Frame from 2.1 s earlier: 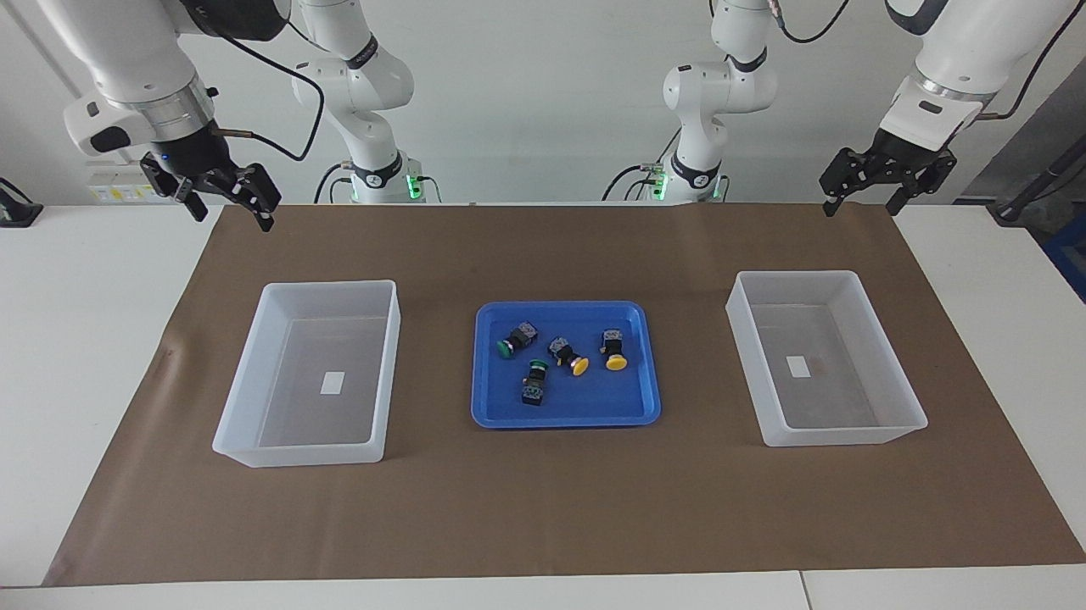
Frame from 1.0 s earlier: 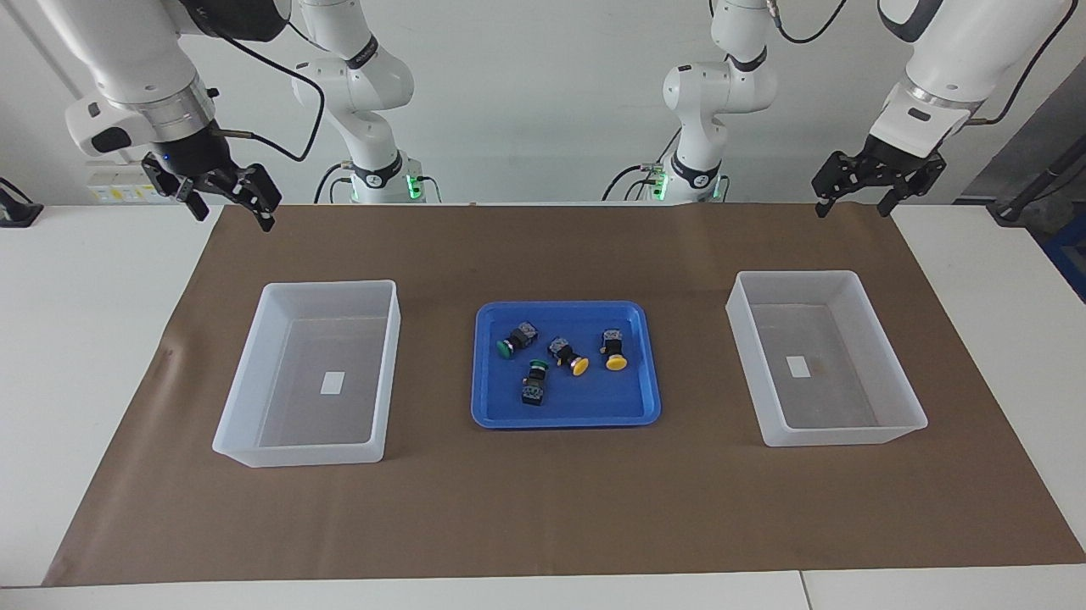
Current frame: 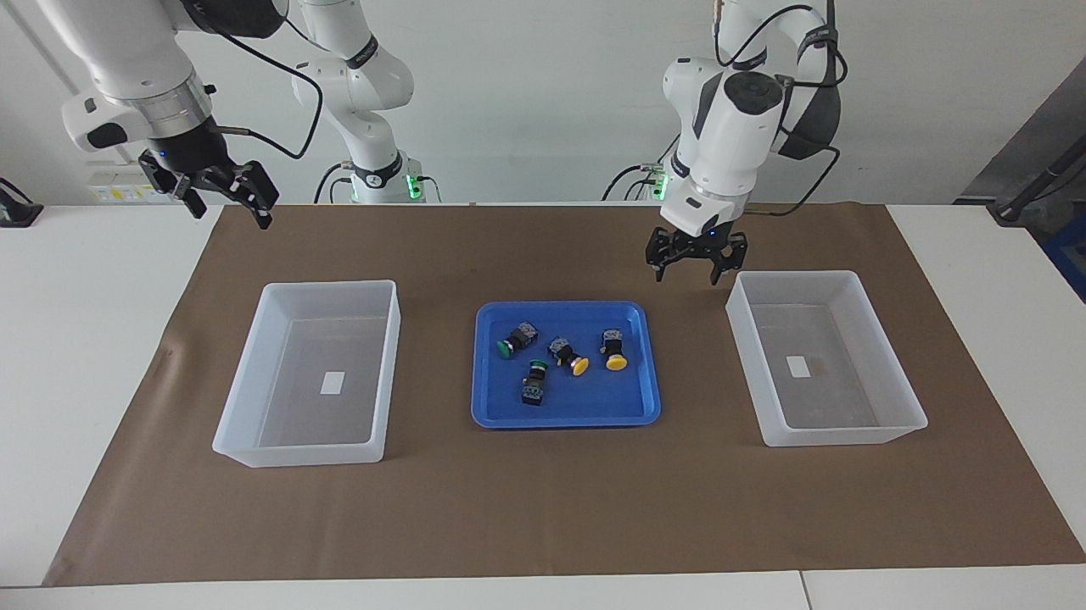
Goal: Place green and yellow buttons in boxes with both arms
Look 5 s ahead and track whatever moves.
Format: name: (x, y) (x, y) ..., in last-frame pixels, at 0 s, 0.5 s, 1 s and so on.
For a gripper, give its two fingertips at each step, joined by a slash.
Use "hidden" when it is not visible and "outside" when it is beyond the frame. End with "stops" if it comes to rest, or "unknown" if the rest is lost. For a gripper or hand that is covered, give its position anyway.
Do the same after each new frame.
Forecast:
yellow push button: (613, 351) (613, 351) (613, 351) (613, 351) (614, 351) (633, 343) (695, 345) (768, 359) (824, 385) (823, 402) (811, 408)
robot's left gripper: (659, 281)/(710, 284) (626, 313)/(673, 315) (604, 330)/(649, 332) (595, 341)/(635, 342) (605, 344)/(624, 344) (620, 337)/(640, 336) (661, 327)/(682, 325) (749, 347)/(771, 345) (815, 374)/(837, 373) (805, 392)/(826, 391) (799, 402)/(822, 402)
robot's right gripper: (202, 214)/(263, 224) (203, 213)/(263, 224) (207, 212)/(265, 224) (210, 217)/(267, 231) (253, 236)/(304, 252) (361, 276)/(404, 296) (481, 316)/(517, 340) (505, 314)/(541, 335) (505, 319)/(540, 336) (506, 322)/(537, 337) (514, 331)/(533, 340)

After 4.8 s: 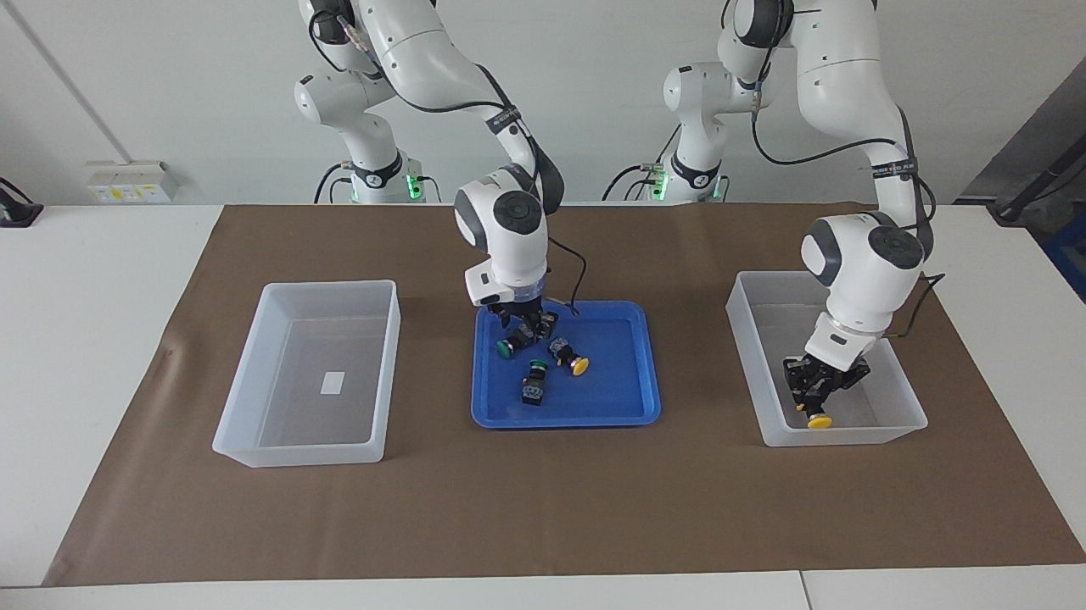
green push button: (516, 341) (514, 340) (444, 331) (300, 336) (289, 369) (302, 375) (309, 380) stops
yellow push button: (568, 356) (568, 356) (568, 356) (568, 356) (568, 356) (568, 356) (568, 356) (566, 353) (611, 335) (701, 343) (788, 356)
robot's left gripper: (800, 400)/(821, 400) (792, 401)/(836, 400) (804, 365)/(858, 364) (720, 350)/(769, 344) (622, 341)/(663, 326) (559, 354)/(596, 337) (548, 356)/(575, 343) (548, 350)/(565, 343) (587, 327)/(606, 321) (680, 333)/(701, 329) (780, 345)/(801, 343)
robot's right gripper: (508, 327)/(536, 340) (515, 332)/(532, 340) (455, 317)/(474, 326) (298, 321)/(320, 325) (293, 358)/(314, 361) (302, 363)/(323, 367) (282, 355)/(329, 361) (314, 319)/(367, 324) (405, 328)/(457, 335) (495, 364)/(544, 371) (509, 386)/(557, 391)

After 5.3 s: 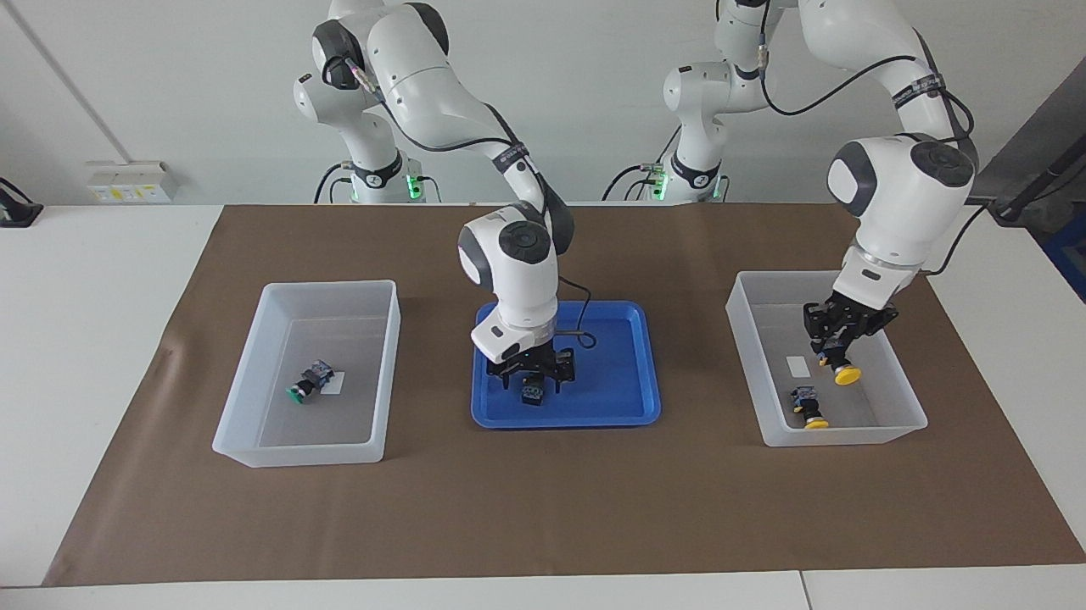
yellow push button: (838, 364) (853, 385) (843, 397) (841, 405) stops
green push button: (535, 383) (534, 383) (520, 374) (405, 346) (329, 375) (335, 379) (344, 383) stops
robot's left gripper: (821, 350)/(844, 349) (835, 370)/(857, 369) (825, 384)/(846, 383) (825, 391)/(847, 391) (818, 390)/(865, 389) (816, 357)/(870, 358) (803, 305)/(861, 309) (814, 251)/(875, 255) (822, 240)/(884, 245) (821, 232)/(882, 237) (815, 222)/(875, 227)
robot's right gripper: (509, 386)/(556, 390) (521, 390)/(547, 391) (516, 379)/(537, 381) (386, 348)/(410, 352) (320, 381)/(343, 382) (315, 379)/(353, 380) (301, 358)/(352, 362) (269, 277)/(323, 283) (212, 239)/(268, 245) (197, 215)/(257, 222) (208, 215)/(270, 222)

